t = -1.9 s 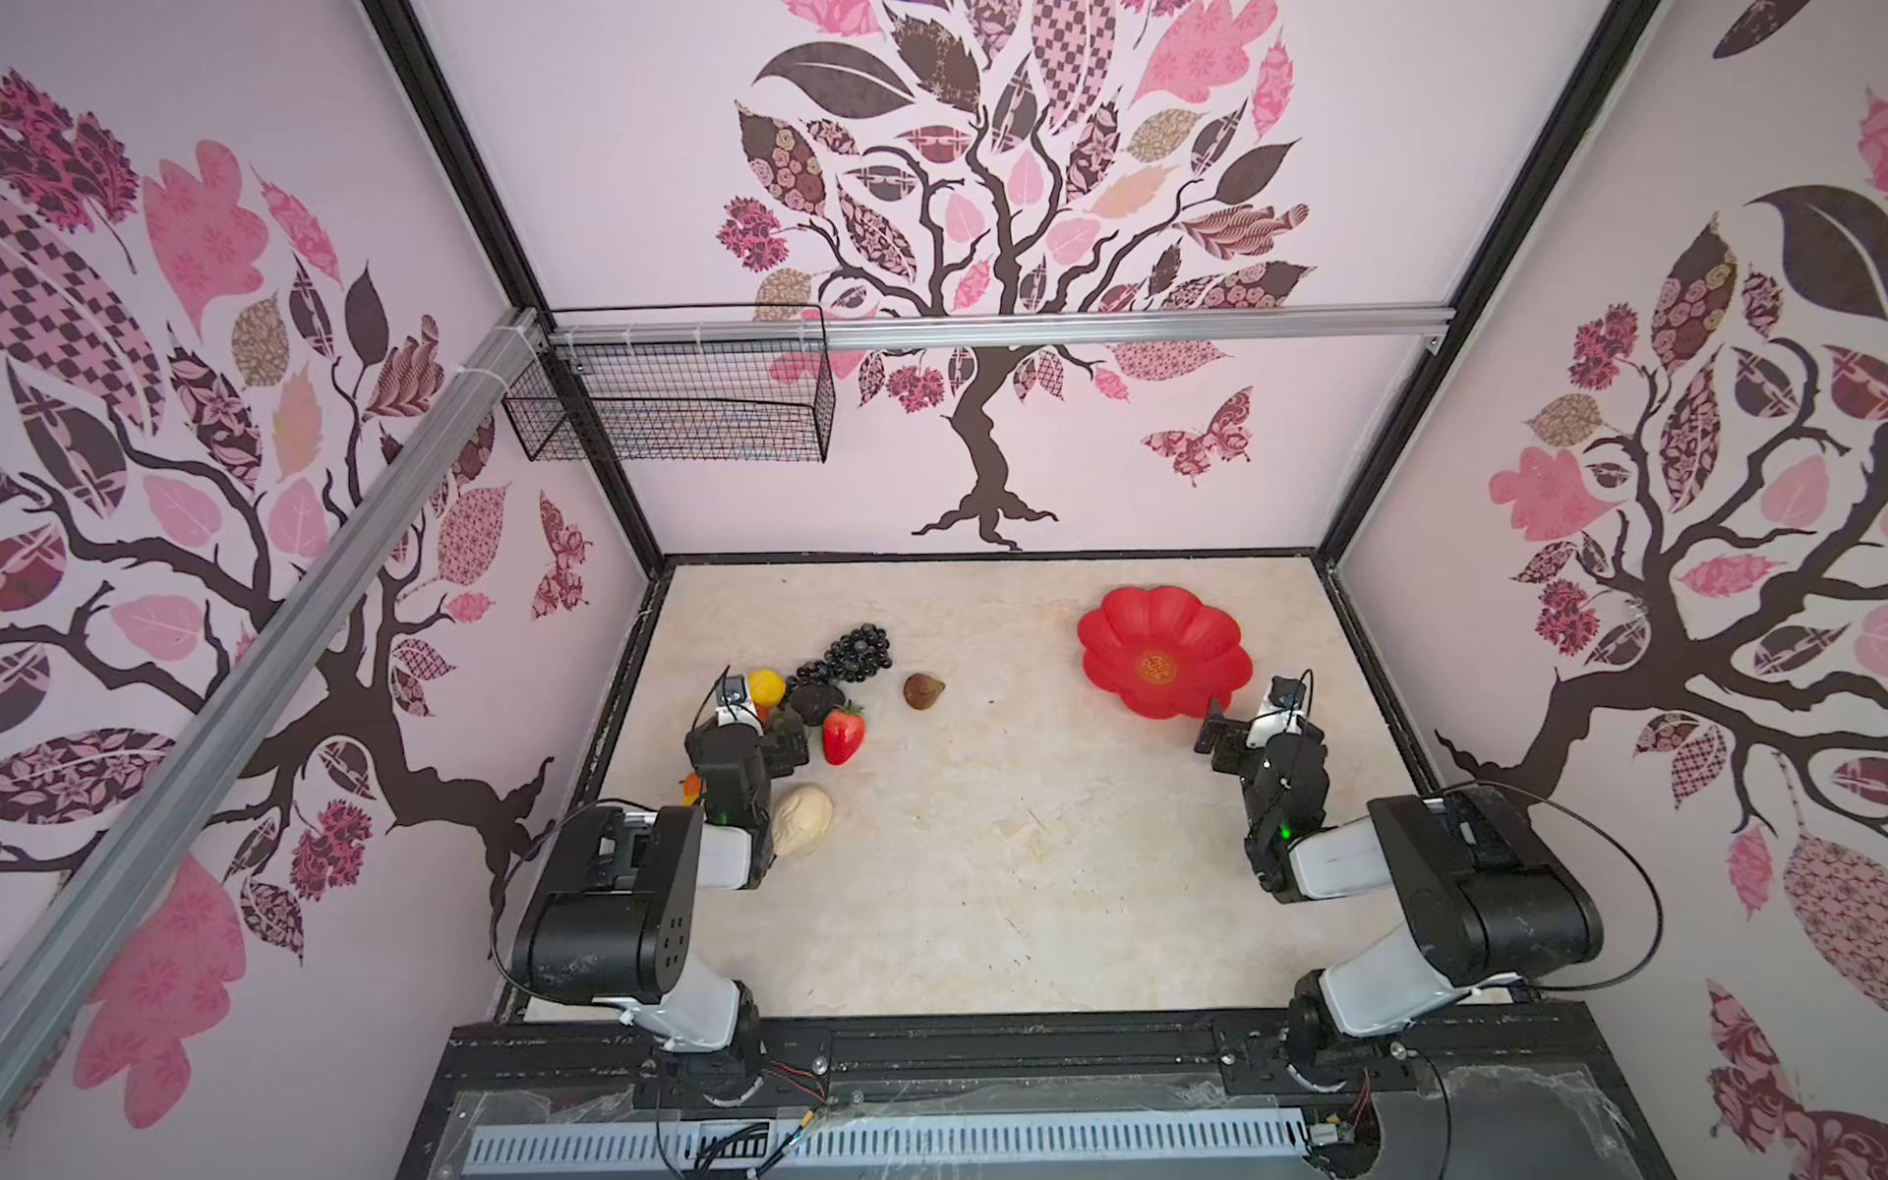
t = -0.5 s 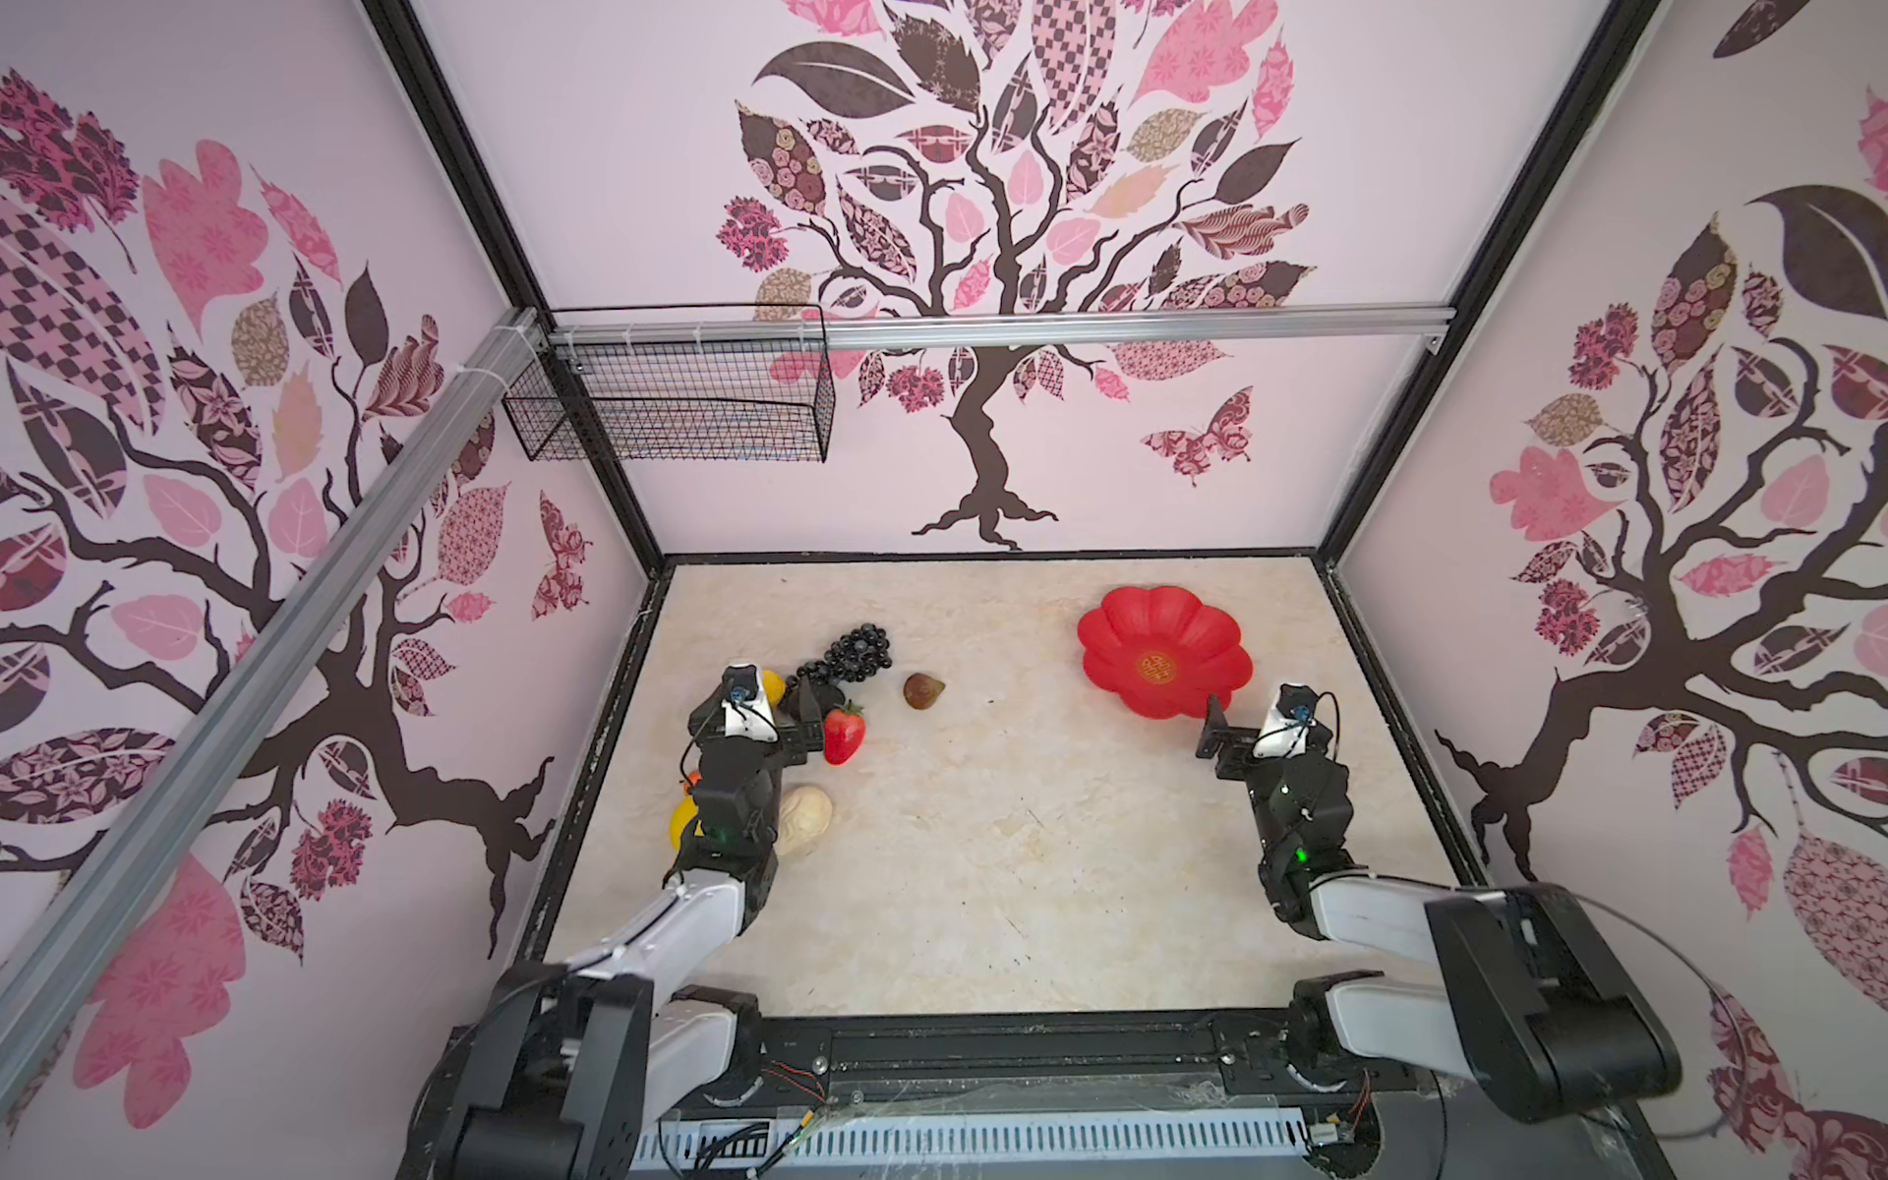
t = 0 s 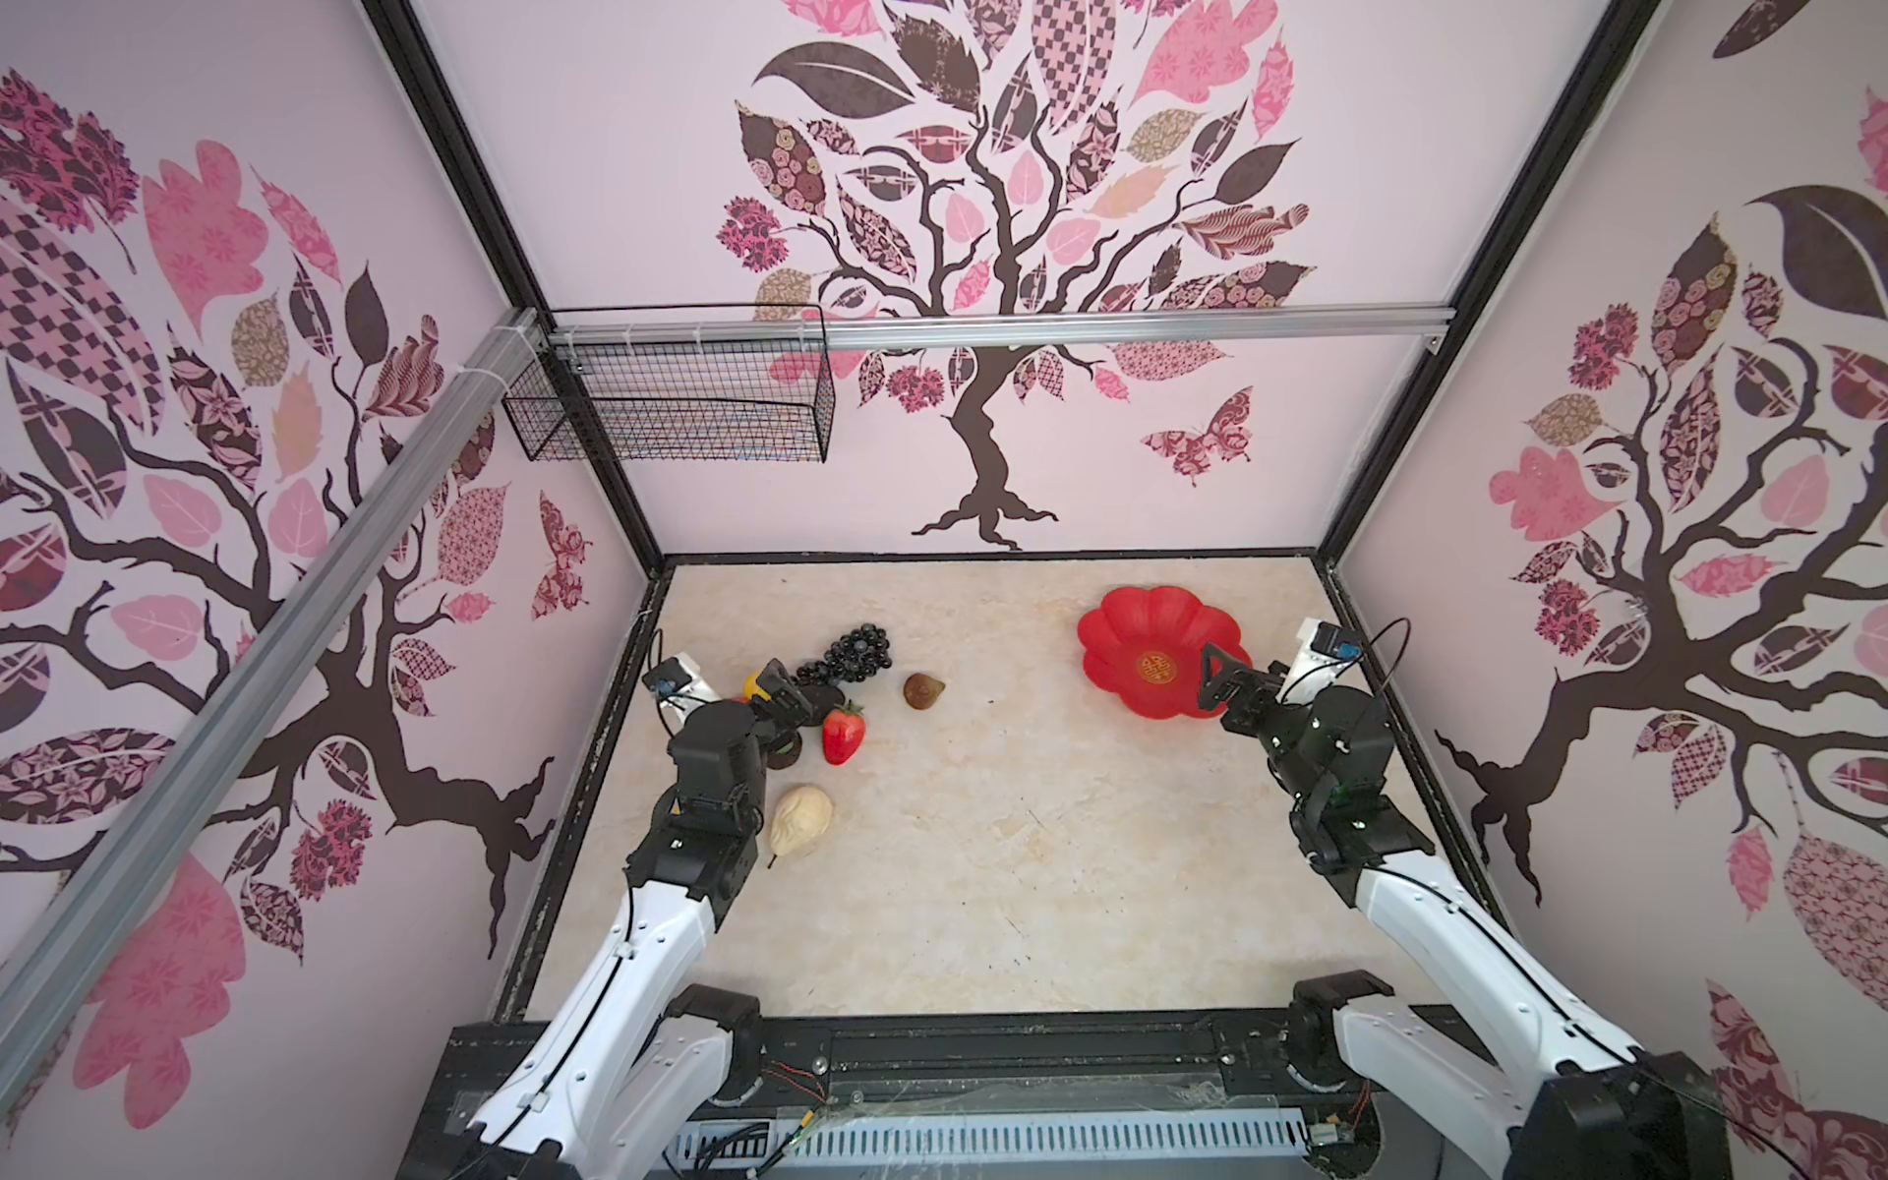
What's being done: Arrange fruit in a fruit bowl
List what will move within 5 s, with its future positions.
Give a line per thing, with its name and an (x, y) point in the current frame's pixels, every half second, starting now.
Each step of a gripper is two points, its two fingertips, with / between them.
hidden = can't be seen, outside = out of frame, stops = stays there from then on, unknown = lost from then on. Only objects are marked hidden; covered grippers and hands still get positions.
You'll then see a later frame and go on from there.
red flower-shaped bowl: (1162, 649) (1162, 649) (1162, 649) (1162, 649) (1158, 651) (1130, 659) (1079, 692) (1035, 740) (1034, 752) stops
robot's left gripper: (718, 707)/(779, 664) (810, 749)/(871, 723) (836, 758)/(903, 750) (835, 750)/(902, 744) (832, 751)/(900, 744) (820, 748)/(889, 739) (802, 748)/(873, 735) (791, 751)/(862, 735) (822, 768)/(890, 755) (901, 764)/(960, 750) (931, 763)/(984, 749)
robot's right gripper: (1204, 648)/(1268, 666) (1176, 680)/(1237, 705) (1110, 639)/(1171, 656) (1074, 641)/(1133, 654) (1052, 661)/(1110, 669) (1027, 683)/(1086, 685) (993, 744)/(1054, 734) (968, 818)/(1029, 797) (1005, 753)/(1071, 738) (1068, 695)/(1131, 700) (1042, 714)/(1102, 715)

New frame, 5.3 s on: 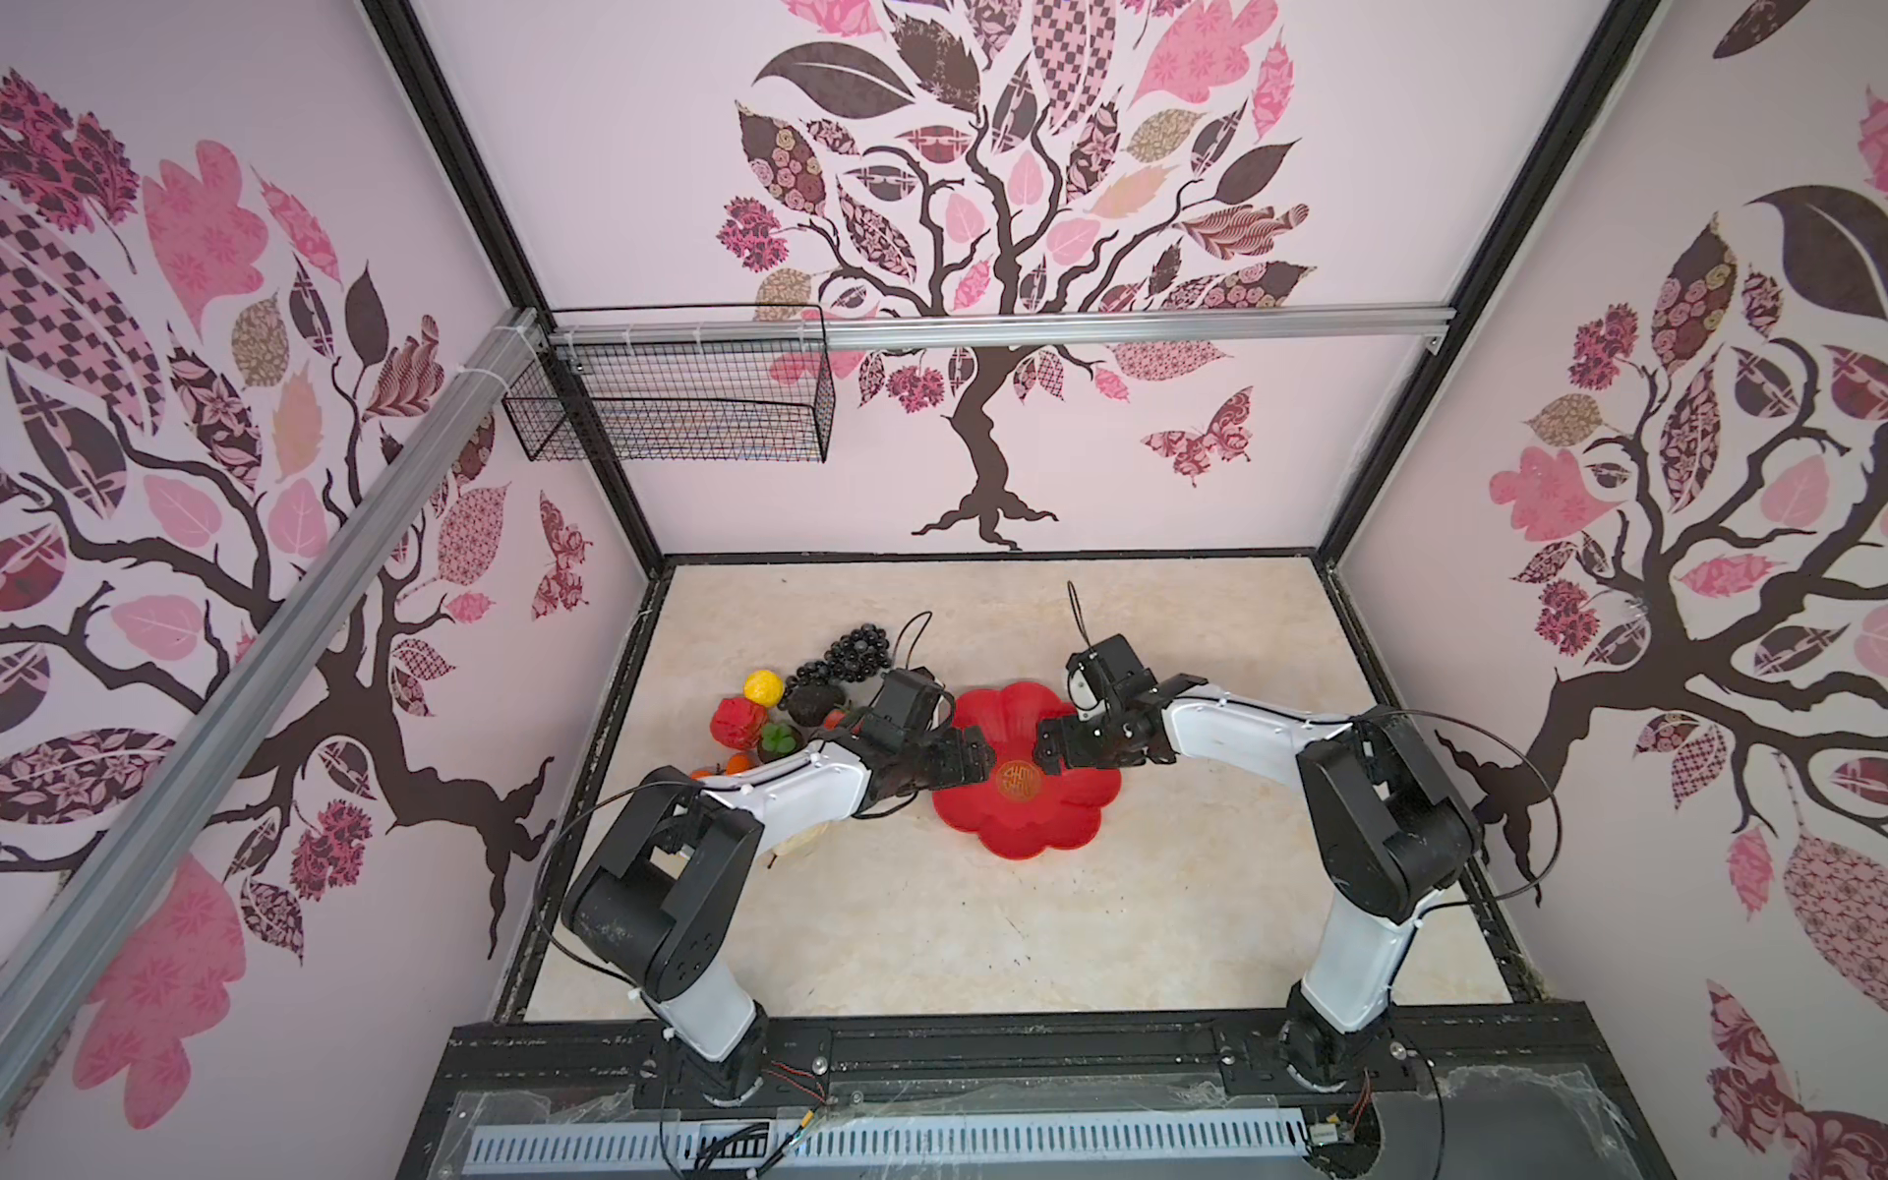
cream pear: (799, 820) hidden (799, 820) (801, 820) (814, 822) (839, 826) (855, 826) (864, 826) (867, 817) (889, 795) (940, 781)
robot's left gripper: (940, 768)/(993, 757) (912, 776)/(976, 765) (792, 758)/(865, 734) (747, 792)/(815, 754) (771, 807)/(836, 772) (814, 821)/(878, 790) (822, 834)/(884, 806) (828, 836)/(890, 808) (850, 821)/(889, 799) (881, 795)/(906, 760) (942, 797)/(956, 758)
robot's right gripper: (1034, 757)/(1094, 752) (1049, 757)/(1113, 753) (1083, 746)/(1150, 742) (1091, 795)/(1154, 792) (1088, 795)/(1149, 791) (1086, 796)/(1147, 792) (1085, 798)/(1146, 795) (1085, 799)/(1146, 795) (1076, 806)/(1135, 802) (1023, 823)/(1075, 812) (981, 825)/(1028, 807)

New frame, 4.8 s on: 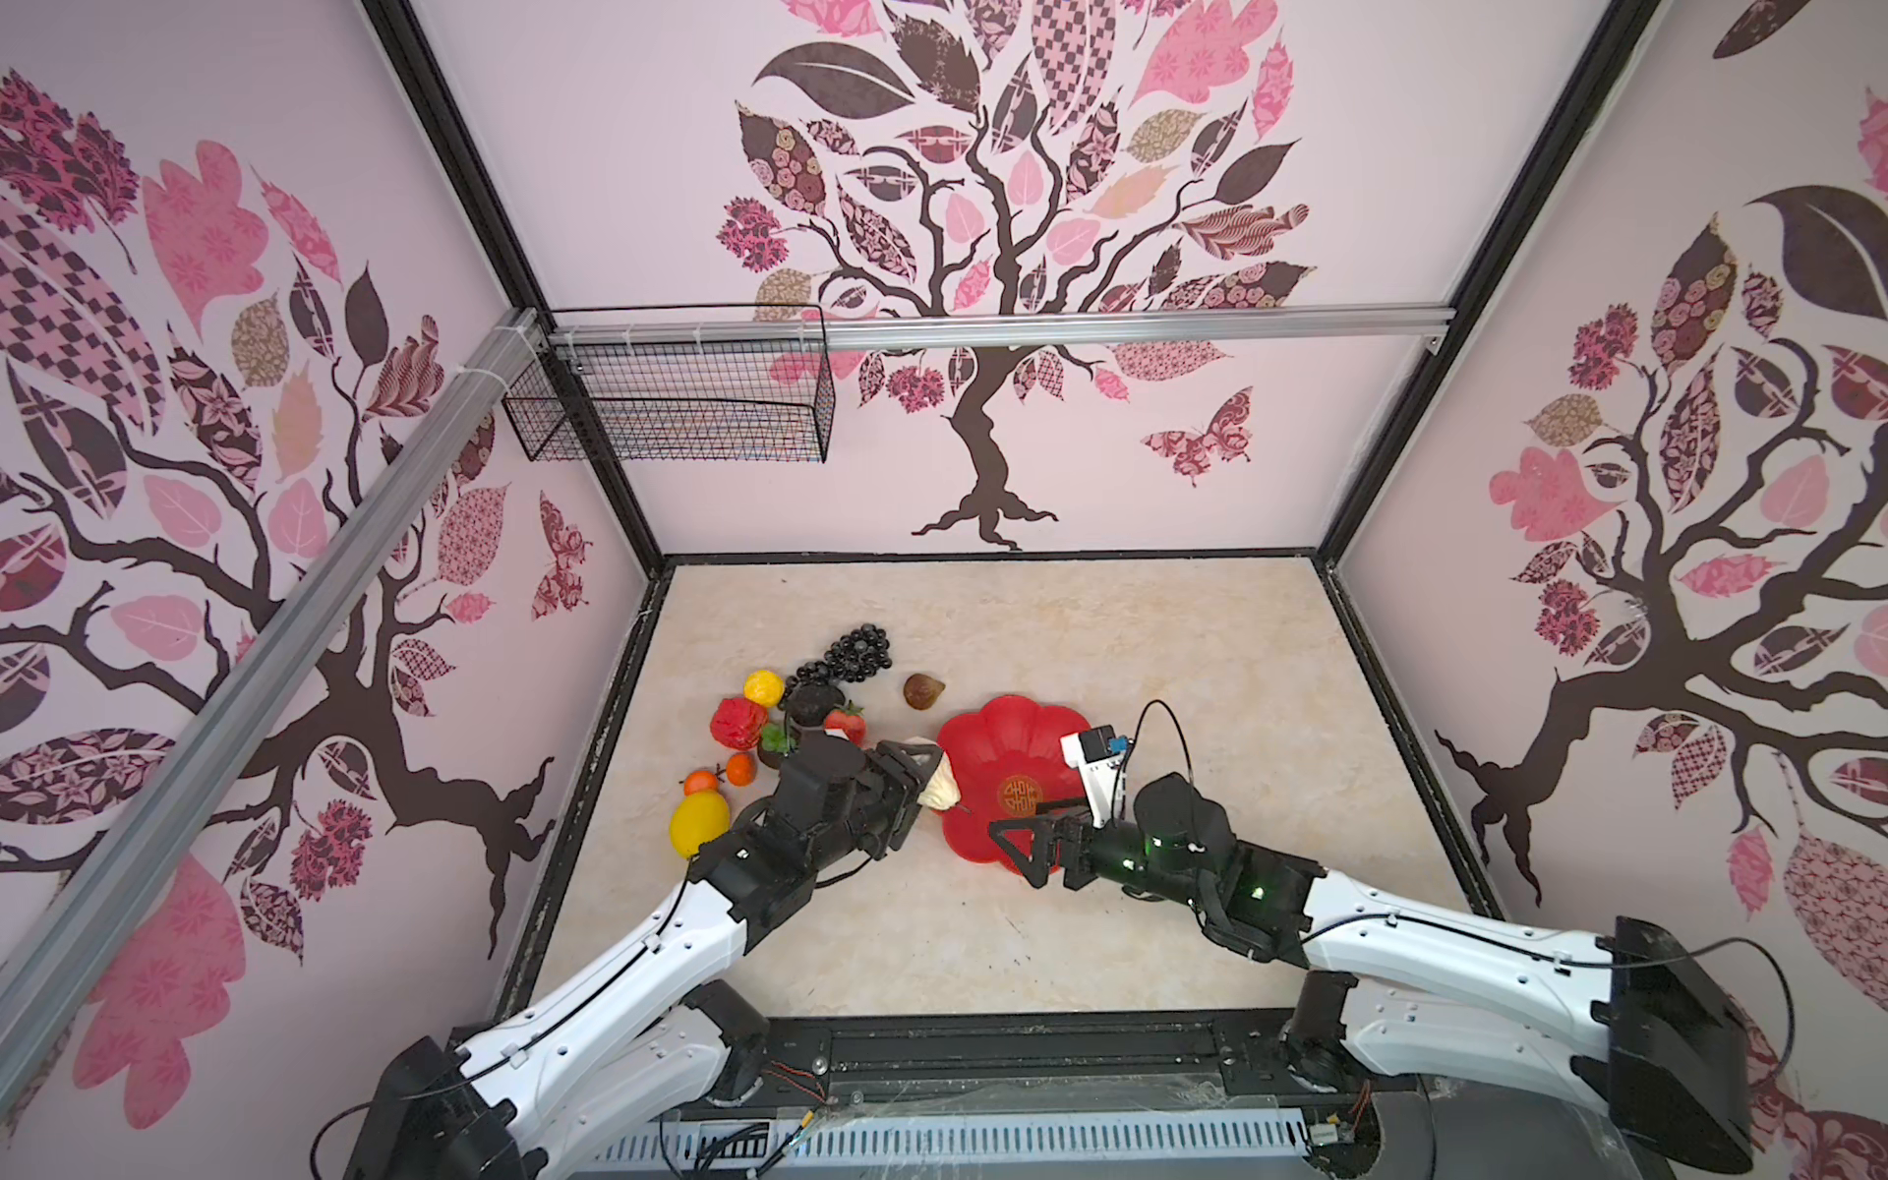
cream pear: (926, 779) (963, 786) (983, 791) (986, 791) (1001, 782) (1023, 781) (1042, 800) (1036, 815) stops
robot's left gripper: (925, 793)/(940, 755) (964, 802)/(976, 761) (984, 810)/(995, 769) (987, 811)/(998, 769) (959, 824)/(985, 764) (808, 768)/(867, 727) (767, 790)/(841, 762) (768, 800)/(842, 774) stops
robot's right gripper: (991, 826)/(1037, 808) (968, 819)/(1015, 800) (964, 808)/(1006, 790) (964, 796)/(996, 782) (974, 802)/(1006, 789) (1022, 784)/(1058, 770) (1032, 805)/(1067, 790) (1018, 830)/(1053, 814) stops

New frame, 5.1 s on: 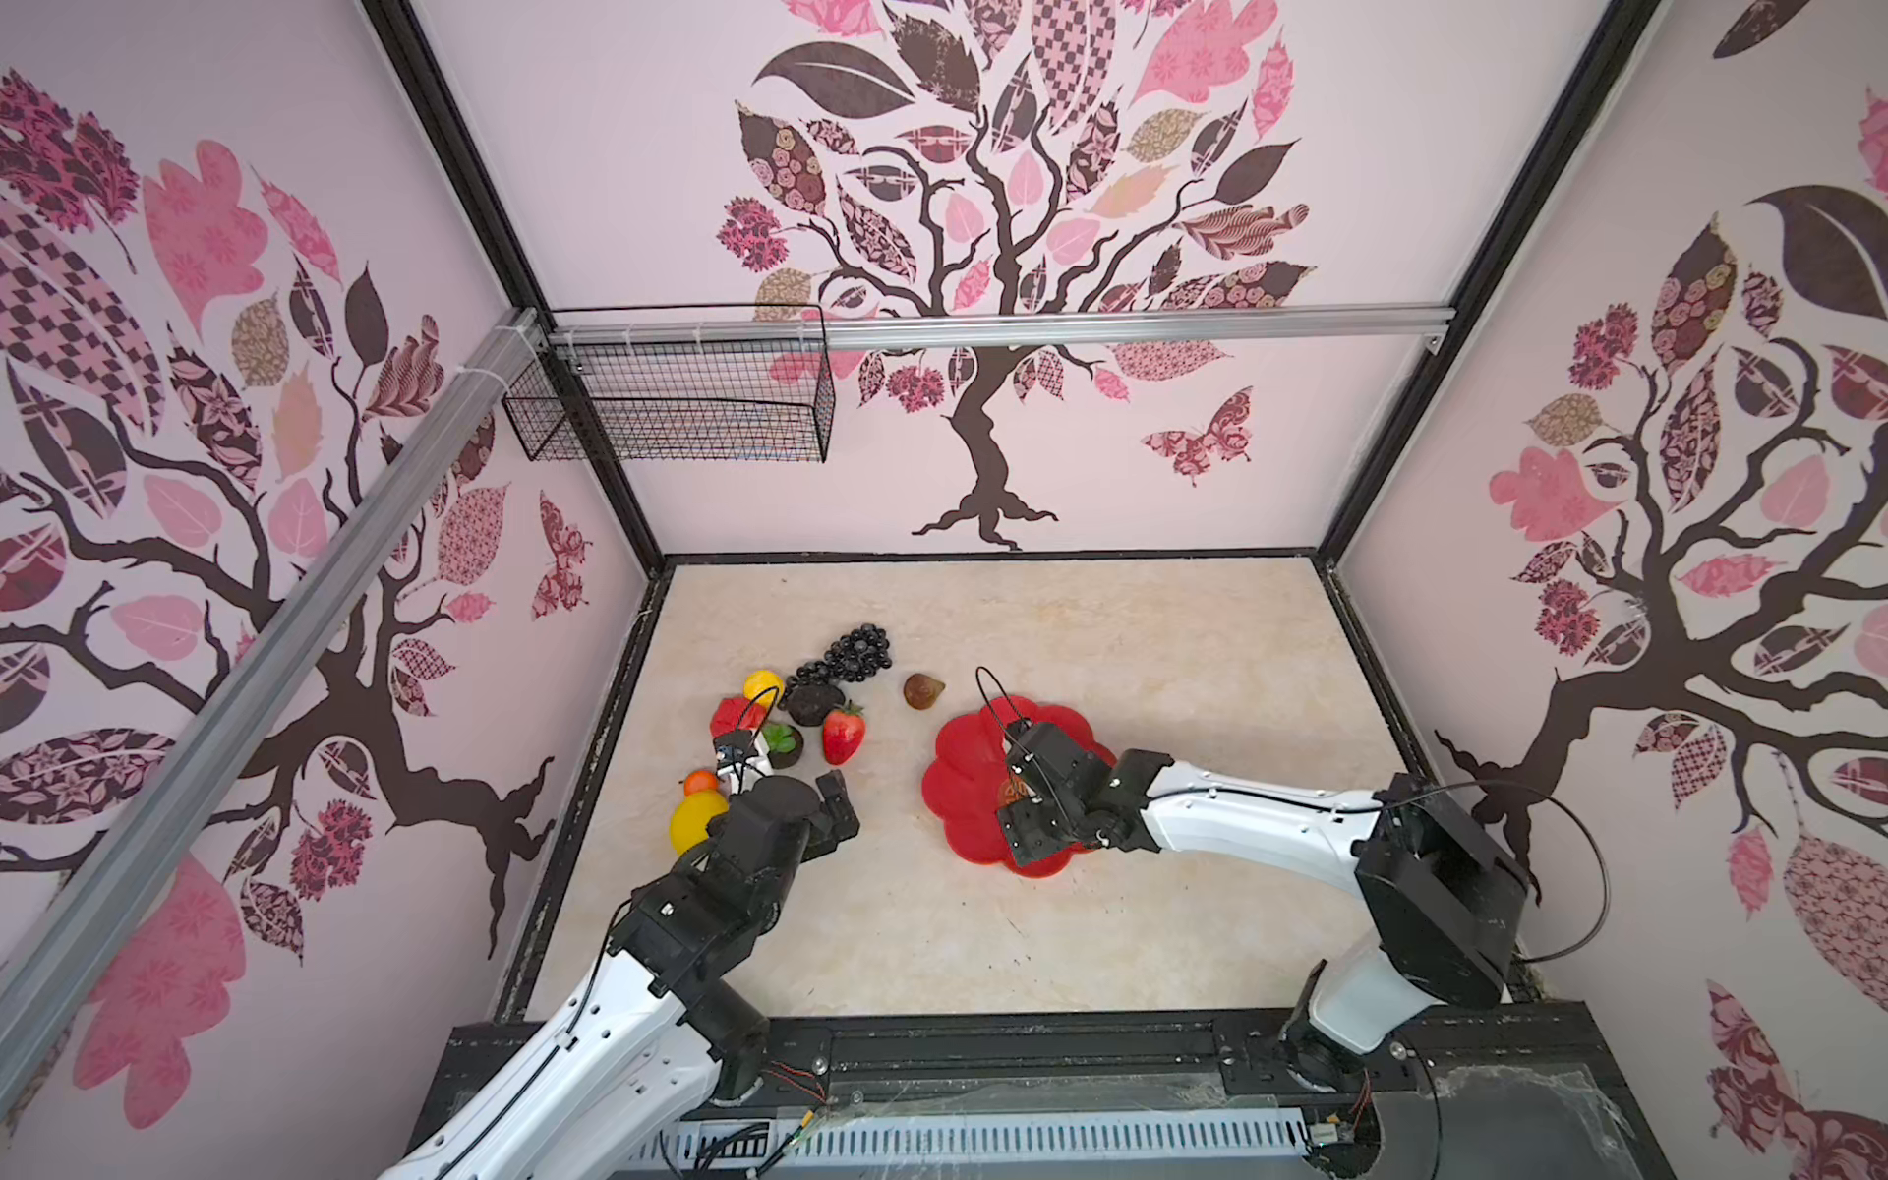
red strawberry: (844, 735) (844, 735) hidden (844, 735) (848, 735) (857, 734) (861, 732) hidden (976, 737) (1003, 771) (1024, 801)
robot's left gripper: (766, 804)/(840, 777) (786, 785)/(862, 762) (803, 747)/(872, 732) (803, 741)/(864, 727) (816, 739)/(879, 726) (835, 734)/(888, 721) (842, 739)/(886, 728) (845, 726)/(882, 715) (917, 714)/(957, 717) (1002, 769)/(1036, 798) (1014, 780)/(1044, 815)
robot's right gripper: (1004, 834)/(1057, 808) (1000, 799)/(1065, 767) (1055, 789)/(1122, 759) (1065, 799)/(1132, 771) (1063, 801)/(1131, 773) (1061, 806)/(1128, 777) (1061, 807)/(1128, 778) (1060, 807)/(1127, 778) (1058, 791)/(1126, 766) (1045, 789)/(1098, 764) (1037, 801)/(1059, 789)

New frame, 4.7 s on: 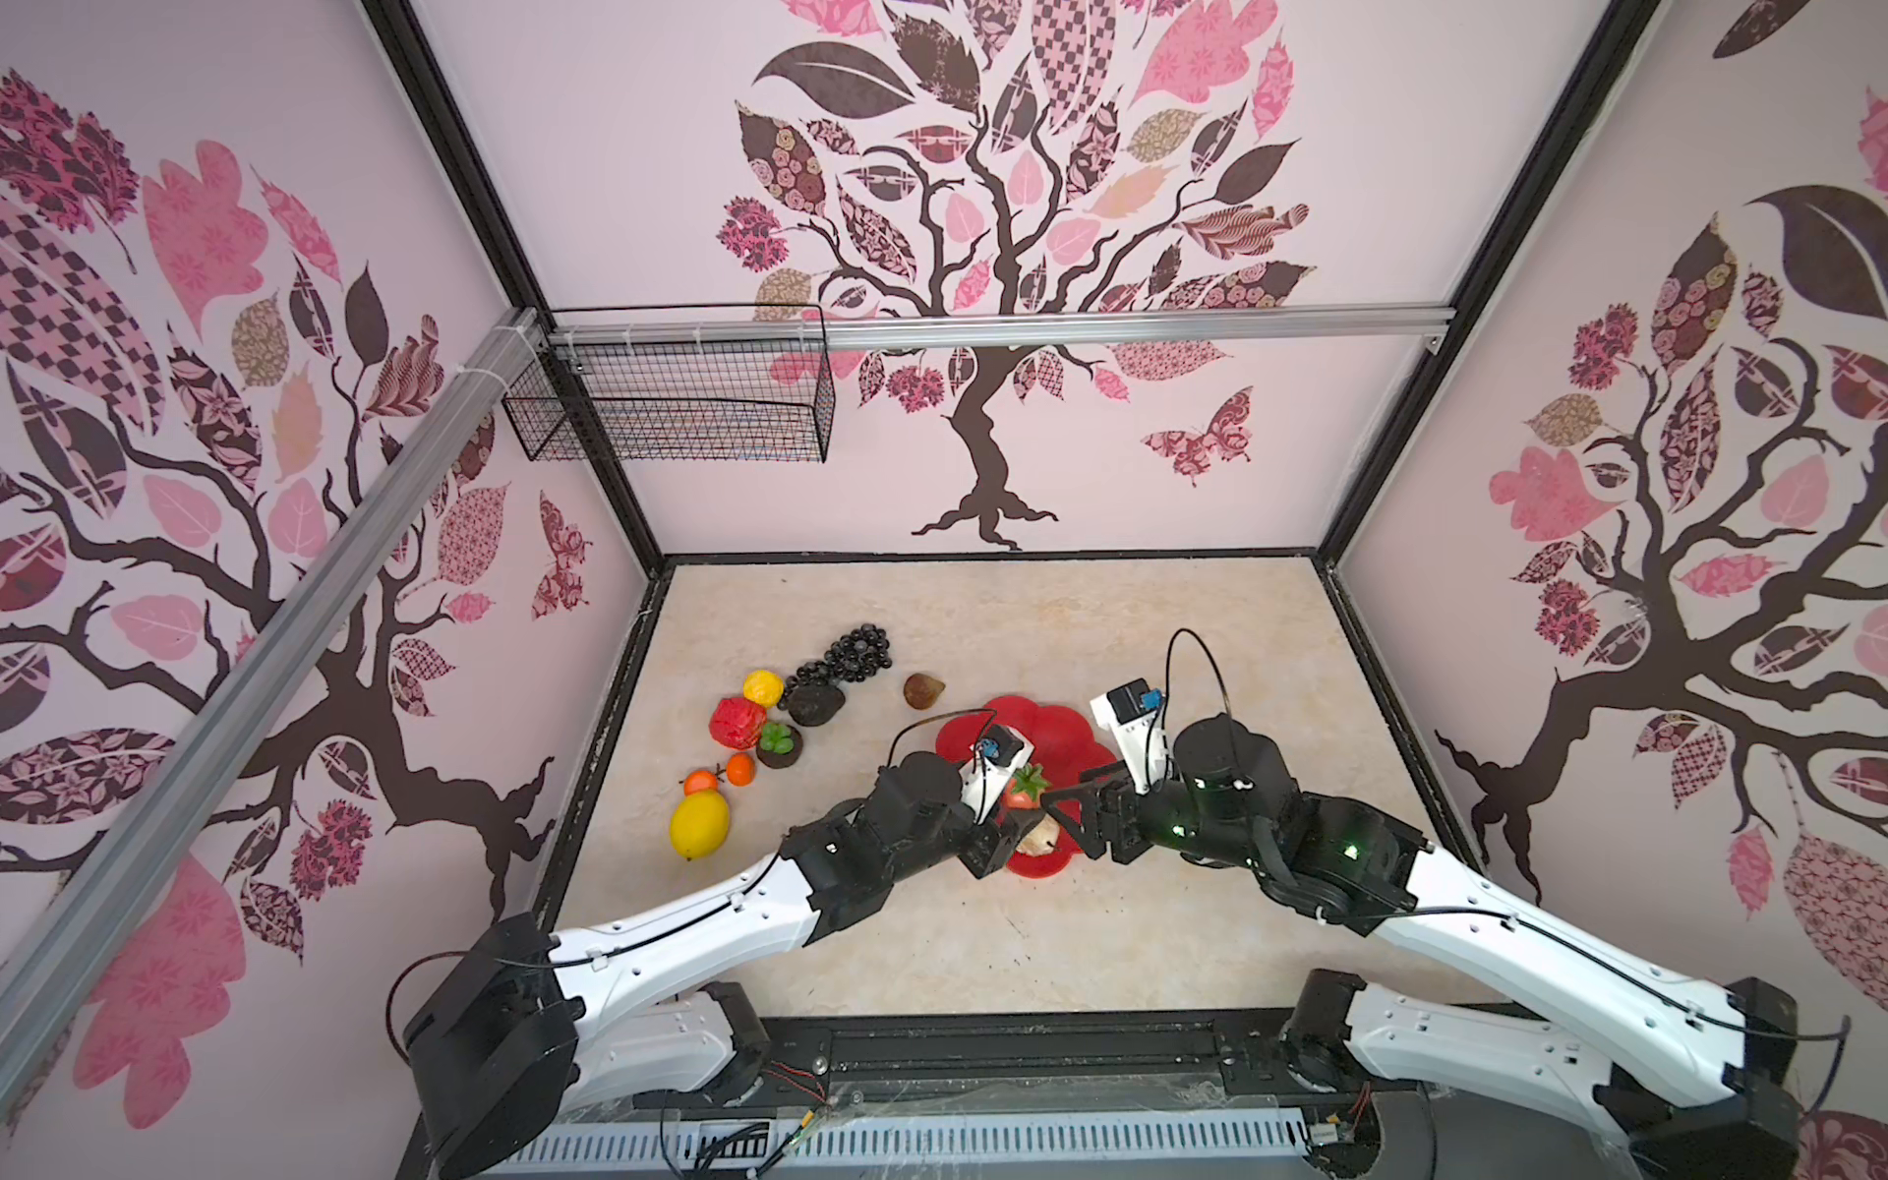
red strawberry: (1021, 794) (1027, 806) (1031, 815) (1034, 819) (1035, 820) (1038, 818) (1060, 784) (1077, 773) (1077, 785) (1078, 797) (1079, 806)
robot's left gripper: (1009, 781)/(1041, 813) (1019, 785)/(1049, 821) (1026, 792)/(1053, 829) (1029, 797)/(1056, 835) (1030, 799)/(1058, 838) (1018, 791)/(1058, 843) (928, 774)/(989, 820) (865, 775)/(935, 802) stops
robot's right gripper: (1041, 800)/(1080, 779) (1037, 801)/(1055, 791) (1039, 792)/(1052, 786) (1036, 790)/(1050, 784) (1038, 789)/(1044, 786) (1039, 789)/(1043, 787) (1063, 751)/(1066, 750) (1069, 747)/(1073, 746) (1073, 761)/(1076, 760) (1073, 775)/(1077, 775) (1080, 787)/(1092, 788)

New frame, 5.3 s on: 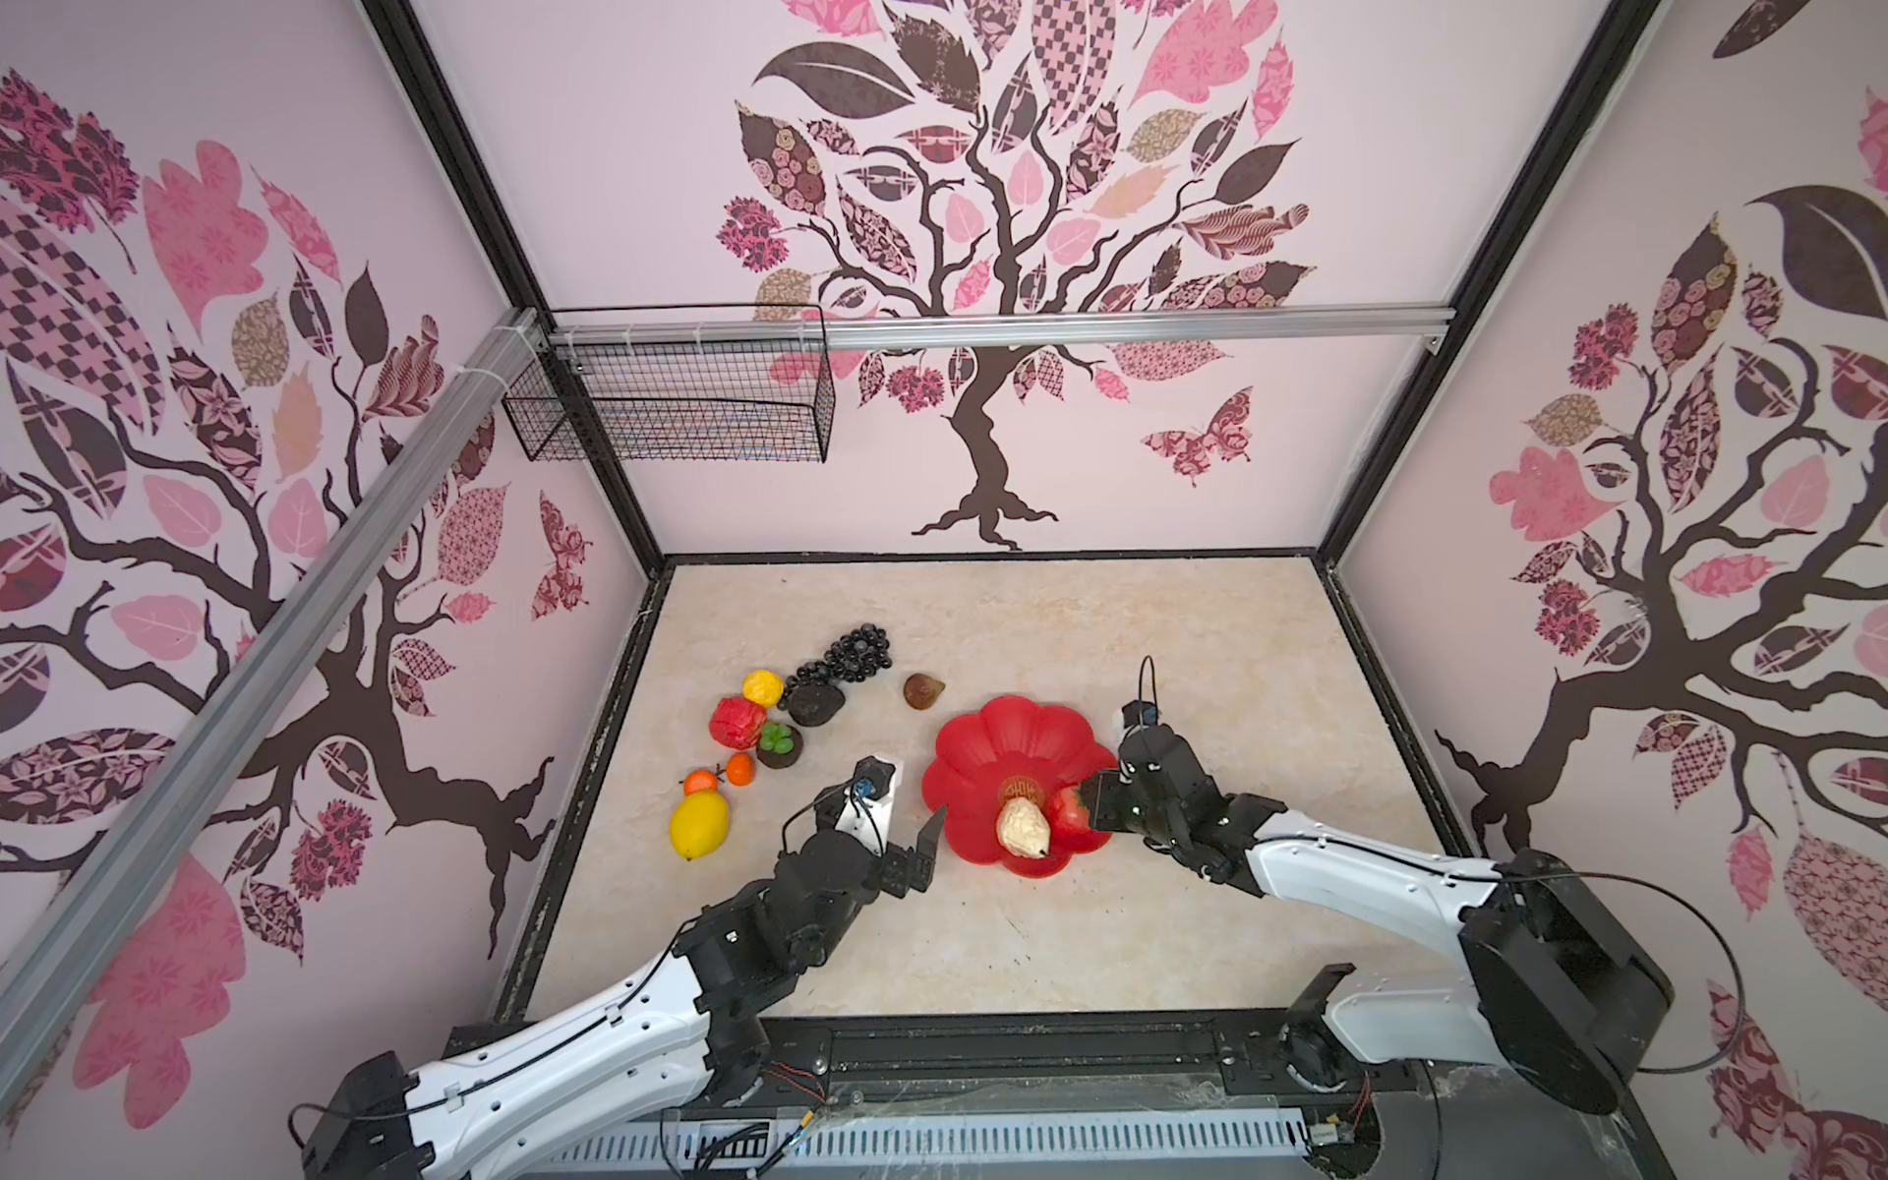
robot's left gripper: (878, 781)/(945, 810) (878, 781)/(946, 810) (883, 782)/(950, 810) (838, 739)/(908, 737) (745, 742)/(790, 726) (748, 732)/(778, 720) (762, 729)/(779, 723) (765, 729)/(776, 725) (768, 727)/(774, 725) (768, 719)/(772, 718) (829, 732)/(833, 731)
robot's right gripper: (1080, 786)/(1094, 787) (1082, 784)/(1101, 786) (1084, 779)/(1119, 780) (1103, 771)/(1147, 770) (1107, 805)/(1152, 800) (1108, 817)/(1152, 809) (1110, 815)/(1155, 808) (1110, 817)/(1155, 809) (1110, 817)/(1156, 810) (1110, 817)/(1157, 810) (1118, 812)/(1176, 808)

